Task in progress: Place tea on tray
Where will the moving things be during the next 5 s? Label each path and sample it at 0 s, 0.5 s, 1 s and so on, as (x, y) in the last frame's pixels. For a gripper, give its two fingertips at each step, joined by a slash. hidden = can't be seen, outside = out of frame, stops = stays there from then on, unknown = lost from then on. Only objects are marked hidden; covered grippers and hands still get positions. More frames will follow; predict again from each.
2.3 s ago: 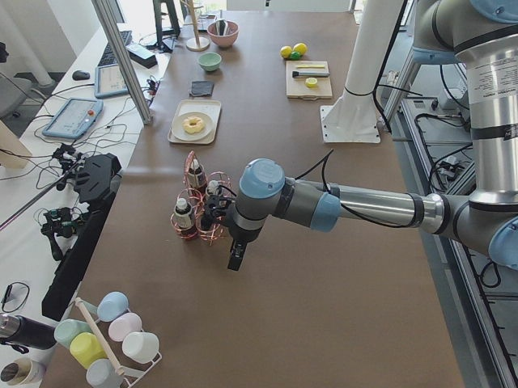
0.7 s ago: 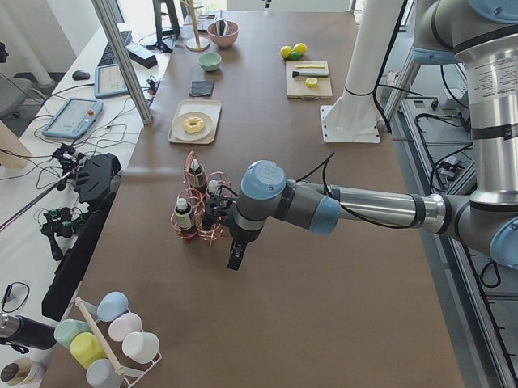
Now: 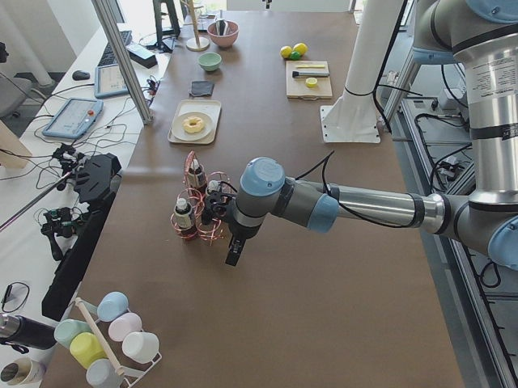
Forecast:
robot's left gripper: (230, 261)/(239, 234) (228, 259)/(238, 233) (223, 230)/(230, 206) (224, 207)/(232, 184) (216, 199)/(226, 178) (211, 192)/(220, 172) (207, 191)/(216, 173) (208, 193)/(216, 178) (209, 195)/(216, 181) (210, 191)/(214, 184) (204, 182)/(208, 175)

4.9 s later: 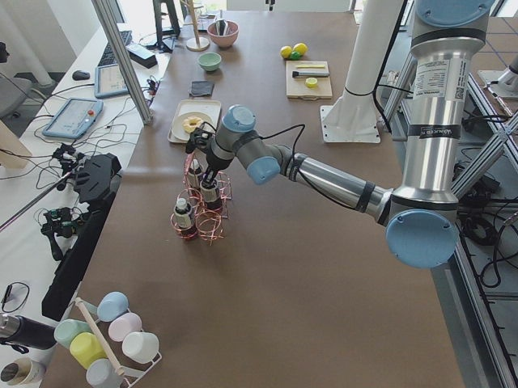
tea bottle with white cap: (210, 193) (206, 181) (221, 154) (237, 126) (252, 110) (262, 102) (263, 105) (261, 106) stops
robot's left gripper: (206, 184)/(209, 177) (201, 172)/(205, 164) (209, 149)/(213, 140) (230, 114)/(233, 105) (244, 92)/(245, 84) (258, 90)/(258, 84) (256, 91)/(257, 86) (256, 93)/(257, 88) (257, 95)/(259, 90) stops

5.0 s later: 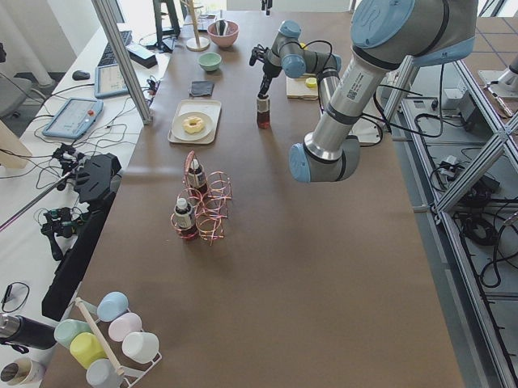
robot's left gripper: (260, 98)/(262, 91) (256, 99)/(259, 85) (246, 108)/(250, 94) (241, 124)/(247, 110) (239, 142)/(246, 126) (245, 159)/(251, 141) (246, 163)/(252, 144) stops
robot's right gripper: (268, 19)/(264, 14) (260, 22)/(256, 18) (256, 37)/(253, 32) (271, 65)/(270, 60) (279, 78)/(278, 70) (271, 89)/(271, 80) (262, 95)/(261, 86) (261, 96)/(261, 89) (262, 97)/(261, 91) (260, 95)/(260, 91) (230, 76)/(230, 72)

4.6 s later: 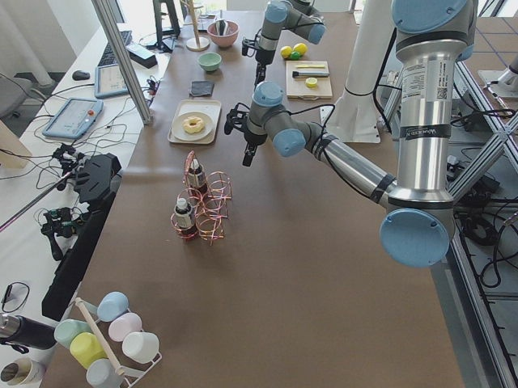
robot's left gripper: (246, 165)/(252, 146) (245, 167)/(251, 147) (245, 166)/(251, 146) (245, 162)/(251, 141) (245, 161)/(251, 140) (245, 162)/(251, 141) (244, 163)/(250, 142) (243, 174)/(248, 153) (238, 206)/(246, 184) (245, 234)/(254, 209) (248, 250)/(256, 224)
robot's right gripper: (257, 92)/(257, 88) (221, 74)/(221, 70) (191, 71)/(193, 67) (190, 76)/(191, 72) (191, 78)/(192, 75) (193, 80)/(194, 76) (191, 72)/(193, 64) (212, 49)/(212, 41) (235, 36)/(233, 28) (251, 15)/(247, 8) (265, 5)/outside

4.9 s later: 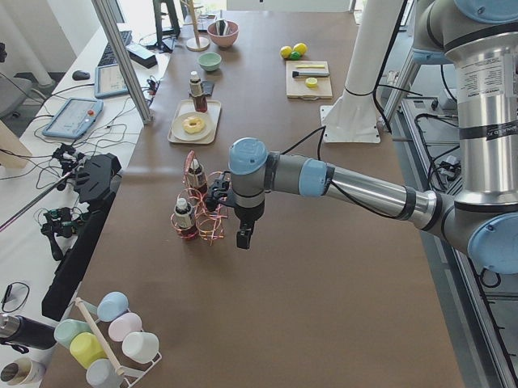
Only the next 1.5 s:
robot's left gripper: (246, 247)/(254, 221) (251, 259)/(259, 233) (252, 278)/(258, 248) (257, 284)/(262, 253)

